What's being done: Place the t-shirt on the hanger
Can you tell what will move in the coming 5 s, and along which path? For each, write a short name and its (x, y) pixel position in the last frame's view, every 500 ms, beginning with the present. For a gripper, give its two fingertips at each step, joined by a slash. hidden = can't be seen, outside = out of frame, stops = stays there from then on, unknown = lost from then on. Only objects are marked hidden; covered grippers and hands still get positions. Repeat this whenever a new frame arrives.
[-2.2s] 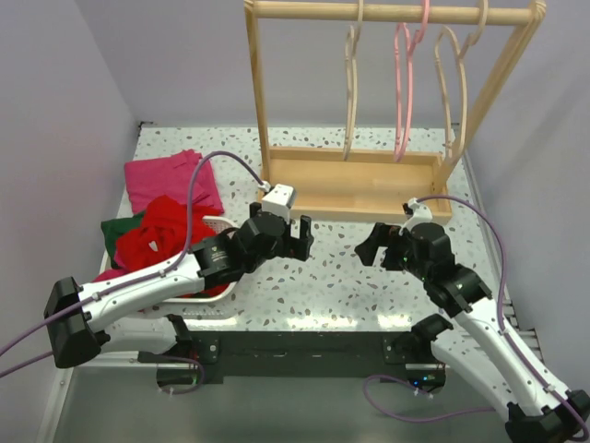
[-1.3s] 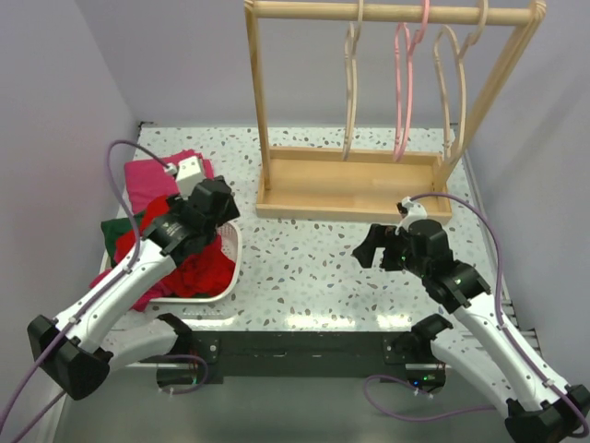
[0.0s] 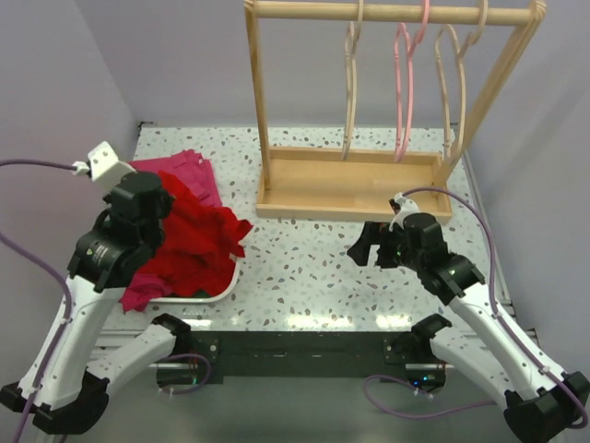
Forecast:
red t-shirt: (188, 237) (164, 185) (221, 146) (265, 203) (299, 262) stops
robot's left gripper: (152, 185)/(152, 185) (123, 95)/(123, 95) (184, 51)/(184, 51) (300, 216)/(300, 216) (292, 258)/(314, 264) (266, 260)/(285, 262) (276, 273)/(281, 274) (274, 265)/(287, 268) (295, 247)/(301, 249) (312, 240)/(312, 240) (314, 247)/(314, 247)
robot's right gripper: (349, 251)/(377, 250) (347, 243)/(374, 242) (349, 225)/(377, 224) (352, 235)/(380, 234) (347, 256)/(374, 256) (319, 269)/(345, 262) (350, 286)/(357, 285) (337, 269)/(360, 266) (320, 252)/(344, 247) (312, 248)/(334, 239) (316, 233)/(333, 228)

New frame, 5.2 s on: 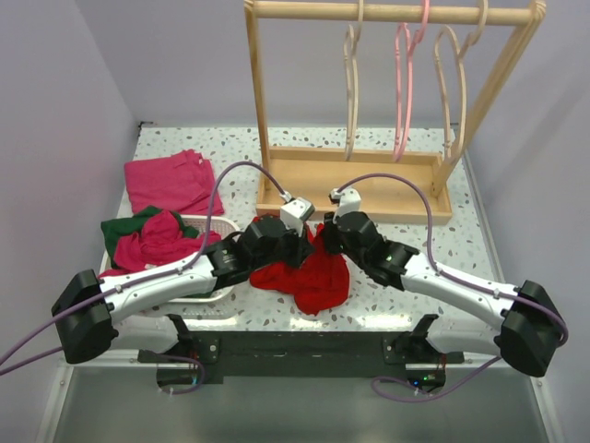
red t-shirt: (302, 264) (304, 263) (306, 262) (308, 230) (317, 189) (344, 188) (330, 271) stops
robot's left gripper: (313, 248)/(313, 249) (272, 268)/(288, 270) (280, 278)/(291, 279) (279, 230)/(279, 230) (259, 114)/(259, 114) (255, 110)/(255, 110) (271, 246)/(271, 246) (280, 208)/(294, 212) (316, 115)/(343, 122) (337, 105)/(366, 112) (343, 115)/(362, 120)
robot's right gripper: (322, 231)/(326, 230) (342, 235)/(342, 235) (346, 237)/(347, 237) (367, 215)/(367, 215) (396, 141)/(397, 141) (412, 108)/(412, 108) (361, 248)/(361, 248) (358, 256)/(359, 256) (351, 259)/(356, 259) (352, 263)/(358, 263) (352, 266)/(358, 266)

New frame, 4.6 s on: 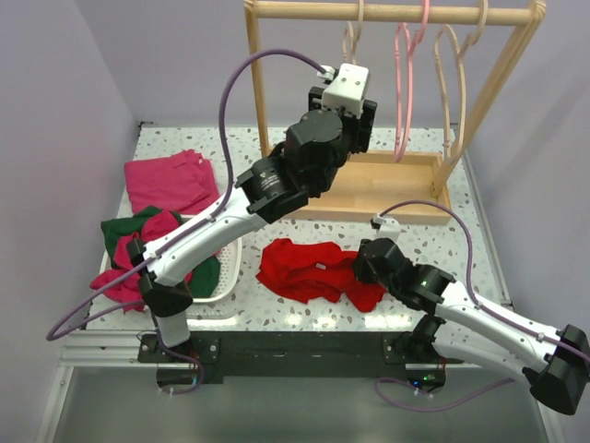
beige hanger: (352, 81) (352, 81) (350, 80) (343, 79) (334, 79) (324, 89) (300, 140) (286, 195) (284, 243) (284, 257) (301, 258)
robot's left gripper: (339, 106)/(366, 113) (344, 115)/(357, 119) (345, 109)/(347, 109) (342, 106)/(344, 107) (328, 107)/(330, 107) (314, 118)/(316, 118) (258, 177)/(260, 178) (247, 242)/(248, 243) (235, 262)/(236, 264) (225, 270)/(226, 271) (237, 272)/(237, 274)
robot's right gripper: (352, 264)/(358, 264) (352, 266)/(358, 266) (351, 266)/(357, 266) (351, 266)/(357, 266) (350, 266)/(356, 266) (350, 266)/(356, 266) (350, 264)/(359, 264) (357, 260)/(361, 259) (360, 252)/(361, 252) (359, 247)/(359, 247) (358, 244)/(359, 244)

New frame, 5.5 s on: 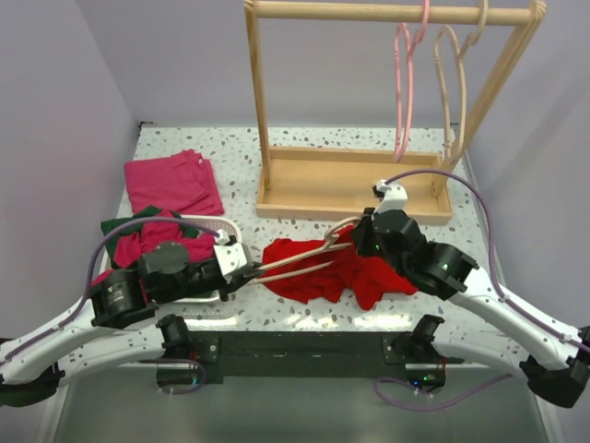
red t-shirt: (338, 269) (350, 262) (351, 258) (349, 263) (348, 265) (353, 268) (354, 271) stops
beige hanger: (321, 256) (340, 253) (343, 251) (343, 256) (350, 259) (356, 263) (361, 263) stops
robot's left gripper: (265, 268)/(266, 270) (284, 276)/(285, 278) (296, 276)/(297, 277) (300, 277)/(301, 279) (312, 272)/(313, 273) (321, 275)/(322, 277) (324, 275)/(324, 276) (301, 238)/(313, 245) (313, 252)/(320, 255) (322, 270)/(333, 278) (327, 265)/(327, 265)
robot's right gripper: (352, 231)/(352, 231) (351, 233)/(351, 233) (350, 247)/(366, 244) (349, 244)/(373, 239) (350, 247)/(378, 242) (351, 236)/(375, 234) (361, 241)/(376, 240) (365, 241)/(379, 240) (363, 244)/(377, 242) (364, 245)/(379, 243) (371, 240)/(385, 240)

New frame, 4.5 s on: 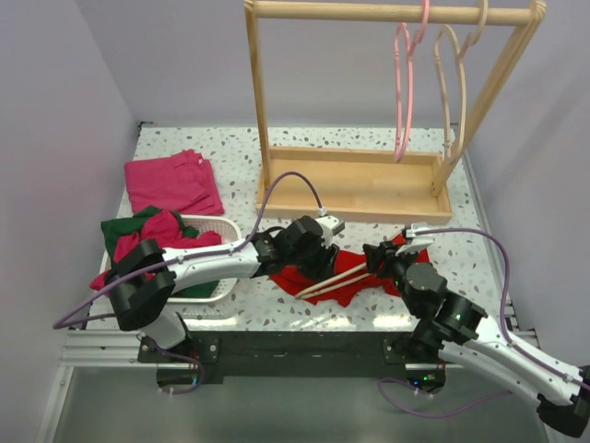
red t-shirt: (350, 271) (350, 272) (350, 273) (350, 273) (349, 273) (348, 273) (346, 271) (332, 274) (315, 272) (299, 259) (296, 258)
beige hanger: (361, 269) (364, 266) (371, 259) (372, 253) (368, 253) (364, 251) (357, 249) (343, 250) (323, 242) (299, 216) (291, 214)
robot's left gripper: (322, 270)/(333, 277) (327, 265)/(327, 265) (313, 266)/(313, 266) (303, 266)/(303, 266) (302, 262)/(302, 262) (292, 258)/(292, 258) (298, 252)/(298, 252) (328, 252)/(328, 252) (320, 236)/(320, 236) (290, 195)/(299, 199) (252, 189)/(265, 198)
robot's right gripper: (364, 245)/(378, 243) (369, 241)/(384, 240) (388, 229)/(403, 232) (397, 226)/(410, 229) (391, 225)/(403, 227) (390, 223)/(402, 226) (382, 223)/(395, 225) (365, 228)/(378, 229) (325, 221)/(338, 219) (301, 179)/(315, 174) (291, 169)/(305, 164)

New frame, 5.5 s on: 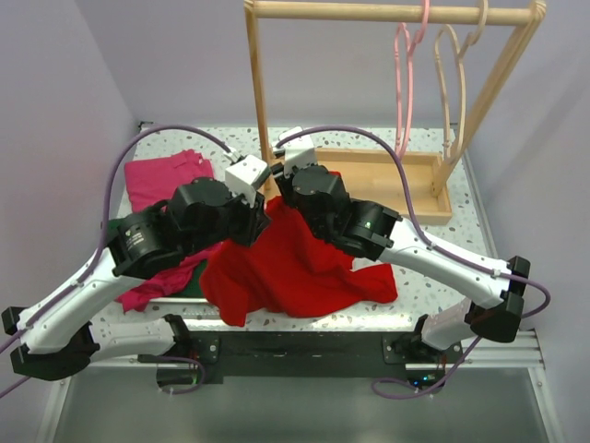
red t-shirt: (293, 258) (296, 254) (300, 246) (305, 234) (302, 225) (297, 216) (294, 218) (284, 228) (280, 233) (283, 232) (286, 231)
beige hanger: (284, 211) (288, 205) (293, 195) (299, 182) (299, 175) (298, 170) (296, 176) (288, 186) (282, 191) (279, 190) (277, 190)
robot's left gripper: (264, 216)/(270, 220) (268, 222)/(270, 224) (260, 222)/(265, 225) (262, 219)/(266, 222) (268, 215)/(271, 217) (268, 216)/(269, 217) (265, 221)/(275, 228) (246, 200)/(266, 210) (269, 206)/(271, 207) (264, 212)/(265, 212) (255, 209)/(256, 209)
robot's right gripper: (285, 172)/(297, 166) (287, 178)/(300, 170) (303, 164)/(317, 157) (298, 160)/(312, 152) (292, 152)/(308, 141) (281, 155)/(298, 142) (286, 167)/(303, 154) (286, 166)/(302, 155) (282, 170)/(296, 159) (272, 182)/(293, 165) (290, 209)/(321, 185)

